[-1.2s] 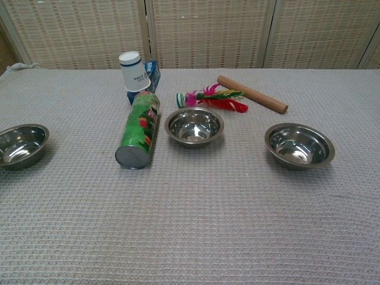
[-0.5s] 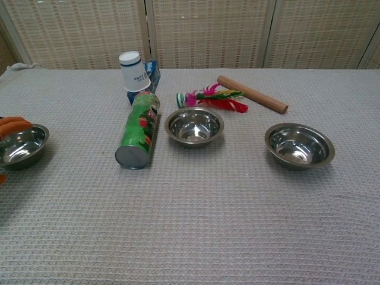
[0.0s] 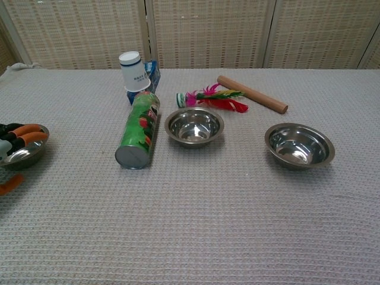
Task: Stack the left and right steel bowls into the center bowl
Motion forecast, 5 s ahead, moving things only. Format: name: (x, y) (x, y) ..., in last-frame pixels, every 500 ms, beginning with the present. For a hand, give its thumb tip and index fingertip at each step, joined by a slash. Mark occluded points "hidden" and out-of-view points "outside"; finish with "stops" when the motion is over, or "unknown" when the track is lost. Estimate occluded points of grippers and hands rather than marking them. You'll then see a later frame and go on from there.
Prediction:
steel bowl: (17, 147) (25, 141) (38, 132) (116, 91) (168, 103) (191, 121) (194, 126) stops
steel bowl: (299, 146) (299, 146) (299, 146) (299, 146) (299, 146) (299, 146) (299, 146) (299, 146) (300, 142) (291, 117) (226, 94)
left robot hand: (23, 176)/(47, 137) (13, 160)/(28, 133) (14, 137)/(18, 129) (93, 92)/(97, 84) (147, 102)/(151, 95) (173, 127)/(191, 100) (142, 134)/(168, 93) (83, 125)/(106, 79) (33, 113)/(52, 63) (13, 105)/(28, 55) (0, 98)/(9, 45)
right robot hand: outside outside outside outside outside outside outside outside (318, 171)/(304, 153) (291, 146)/(298, 141) (229, 123)/(234, 117)

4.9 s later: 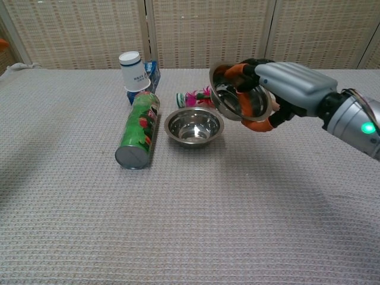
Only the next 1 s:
steel bowl: (240, 92) (197, 107) (196, 126)
right robot hand: (242, 122)/(248, 116) (216, 128)/(210, 108) (251, 136)/(221, 80)

